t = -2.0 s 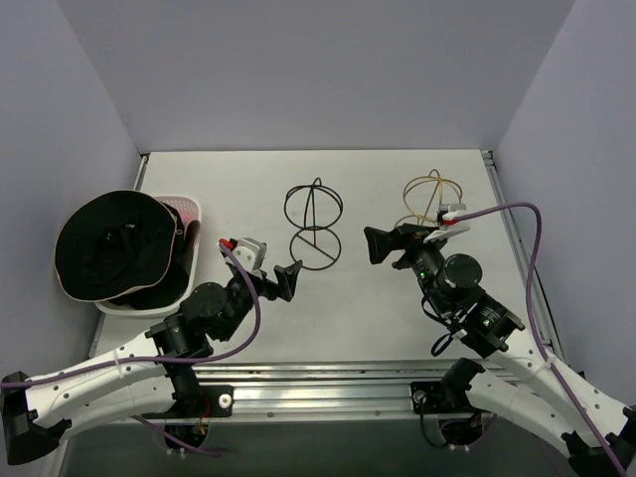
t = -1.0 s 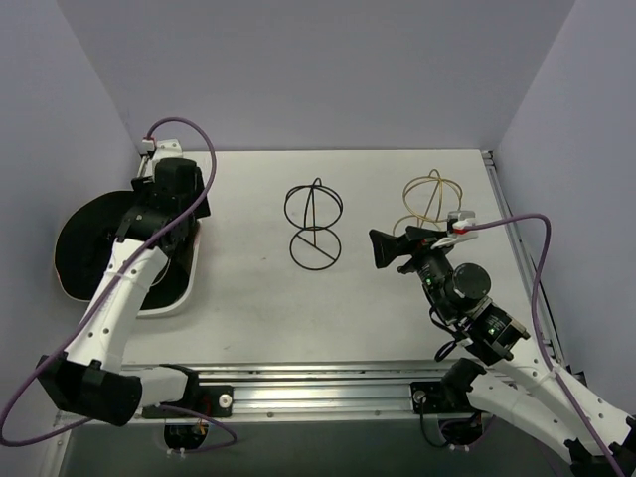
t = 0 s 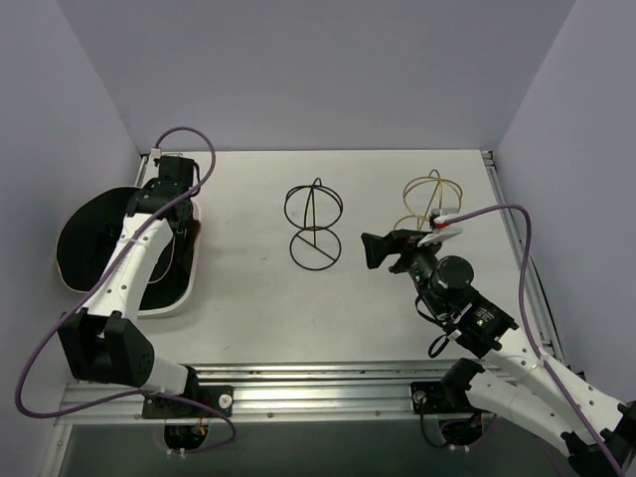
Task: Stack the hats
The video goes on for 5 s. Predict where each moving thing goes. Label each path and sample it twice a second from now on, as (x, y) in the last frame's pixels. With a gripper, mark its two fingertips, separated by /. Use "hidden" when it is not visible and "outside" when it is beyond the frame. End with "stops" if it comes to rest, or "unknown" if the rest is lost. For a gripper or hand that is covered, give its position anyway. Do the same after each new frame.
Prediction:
beige bucket hat: (116, 241) (164, 223) (235, 246) (268, 261) (271, 271) (272, 271) (272, 272) (295, 263) (354, 239) (401, 204) (436, 186)
robot's left gripper: (172, 223)/(172, 223) (166, 189)/(166, 189) (216, 222)/(216, 222) (235, 243)/(235, 243) (239, 245)/(239, 245) (242, 251)/(242, 251) (245, 255)/(245, 255) (245, 254)/(245, 254) (243, 236)/(254, 251) (284, 260)/(309, 276) (293, 252)/(324, 271)
robot's right gripper: (363, 233)/(400, 229) (344, 234)/(376, 215) (315, 244)/(334, 219) (310, 250)/(321, 228) (311, 270)/(318, 243) (316, 291)/(321, 259) (304, 293)/(308, 270) (328, 258)/(330, 255) (389, 219)/(392, 217) (430, 179)/(435, 179) (457, 155)/(461, 155)

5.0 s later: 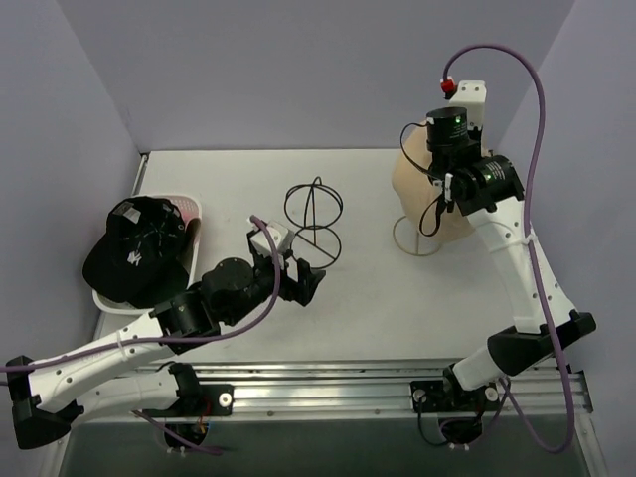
beige bucket hat: (436, 186) (421, 194) (426, 206) (428, 211) (428, 212) (427, 213) (426, 213) (422, 211) stops
robot's left gripper: (293, 252)/(324, 271) (278, 255)/(309, 275) (280, 256)/(311, 276) (274, 253)/(306, 272) (272, 252)/(304, 271) (274, 254)/(306, 272) (272, 253)/(305, 271) (270, 252)/(303, 269) (270, 252)/(303, 270) (261, 247)/(297, 258) (179, 199)/(217, 190)
robot's right gripper: (457, 155)/(461, 155) (421, 145)/(424, 144) (427, 149)/(443, 148) (441, 169)/(463, 172) (436, 198)/(456, 202) (471, 172)/(487, 179) (482, 214)/(492, 223) (469, 223)/(477, 231) (463, 228)/(470, 236) (491, 206)/(501, 215) (440, 192)/(455, 196)

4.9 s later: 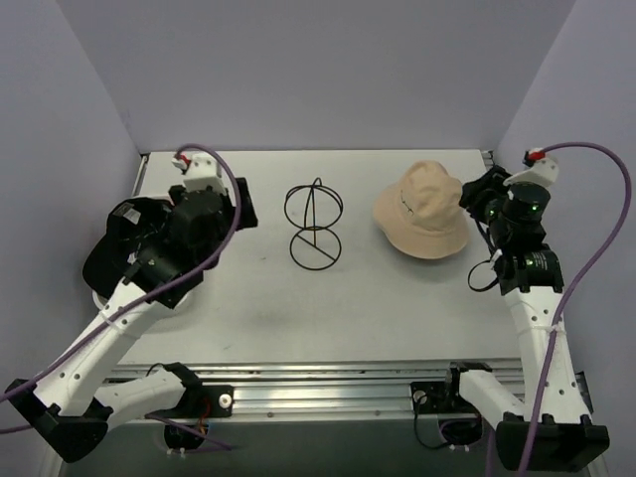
black baseball cap: (136, 247) (136, 247) (136, 247) (136, 246) (137, 229) (196, 238) (269, 269) (273, 283) (272, 283) (273, 284) (283, 278)
robot's left gripper: (208, 202)/(247, 198) (160, 211)/(196, 201) (167, 220)/(192, 211) (177, 229)/(181, 227) (165, 211)/(165, 211) (179, 190)/(179, 190) (256, 243)/(256, 243) (274, 265)/(274, 265) stops
robot's right gripper: (467, 185)/(481, 192) (395, 225)/(410, 223) (398, 235)/(413, 231) (399, 235)/(414, 231) (399, 235)/(417, 230) (393, 233)/(411, 223) (343, 234)/(355, 217) (293, 279)/(305, 257) (294, 268)/(307, 254) (294, 271)/(306, 259) (298, 263)/(300, 261)

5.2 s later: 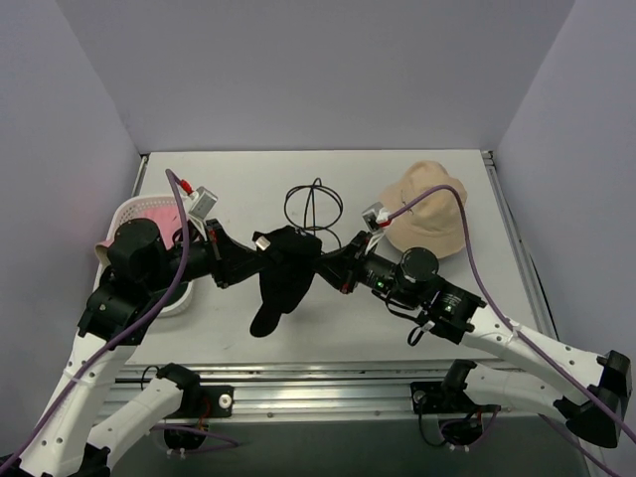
black baseball cap: (286, 276) (322, 239) (323, 215) (315, 206) (316, 216) (315, 222) (312, 224) (312, 223) (312, 222) (313, 223) (314, 227)
robot's left gripper: (271, 258)/(271, 259) (242, 235)/(267, 236) (229, 243)/(259, 237) (225, 248)/(255, 244) (218, 245)/(249, 241) (218, 245)/(249, 241) (219, 244)/(250, 240) (255, 191)/(284, 188) (286, 175)/(306, 174) (300, 178)/(300, 178) (291, 192)/(291, 192)
robot's right gripper: (308, 259)/(310, 258) (336, 231)/(339, 230) (333, 196)/(336, 194) (319, 185)/(322, 182) (299, 202)/(301, 200) (307, 198)/(309, 194) (313, 194)/(323, 181) (331, 209)/(348, 200) (330, 229)/(351, 225) (322, 223)/(341, 222) (323, 230)/(342, 229)

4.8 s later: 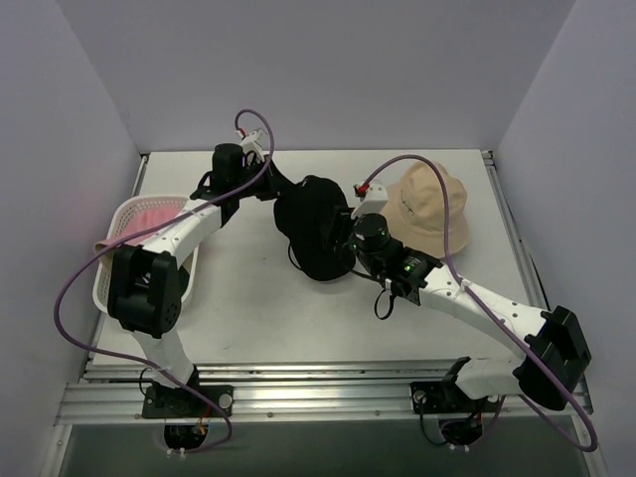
robot's left gripper: (296, 187)/(296, 187) (283, 198)/(285, 197) (276, 203)/(282, 202) (266, 207)/(279, 204) (267, 208)/(281, 204) (271, 212)/(275, 211) (263, 220)/(273, 217) (269, 198)/(283, 195) (273, 208)/(279, 206) (270, 221)/(278, 219) (256, 211)/(271, 206)
robot's right gripper: (323, 226)/(341, 225) (326, 230)/(344, 229) (339, 225)/(358, 224) (333, 232)/(353, 229) (337, 236)/(357, 233) (338, 237)/(357, 235) (338, 239)/(358, 236) (344, 241)/(364, 239) (347, 241)/(367, 239) stops

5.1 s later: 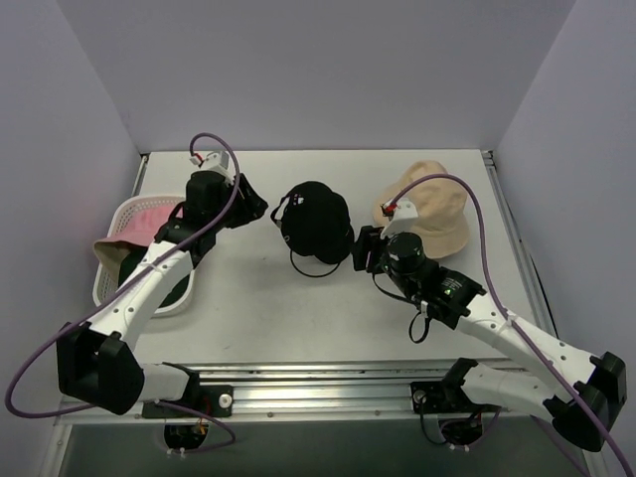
dark green baseball cap: (153, 278) (153, 278) (153, 278) (153, 276) (153, 275) (152, 275) (151, 273) (147, 269) (138, 258) (171, 257) (188, 261)
robot's left gripper: (249, 209)/(265, 204) (187, 218)/(209, 208) (155, 248)/(171, 237) (143, 271)/(148, 261) (150, 275)/(155, 261) (146, 270)/(152, 253) (148, 260)/(149, 259) (146, 257)/(146, 257) (137, 241)/(137, 241) (185, 241)/(185, 241) (191, 253)/(191, 253)
robot's right gripper: (352, 246)/(372, 243) (350, 243)/(370, 237) (350, 245)/(369, 238) (351, 245)/(371, 237) (353, 244)/(372, 237) (350, 246)/(370, 239) (351, 246)/(370, 239) (351, 246)/(370, 239) (349, 250)/(369, 241) (327, 260)/(348, 245) (276, 295)/(296, 278)

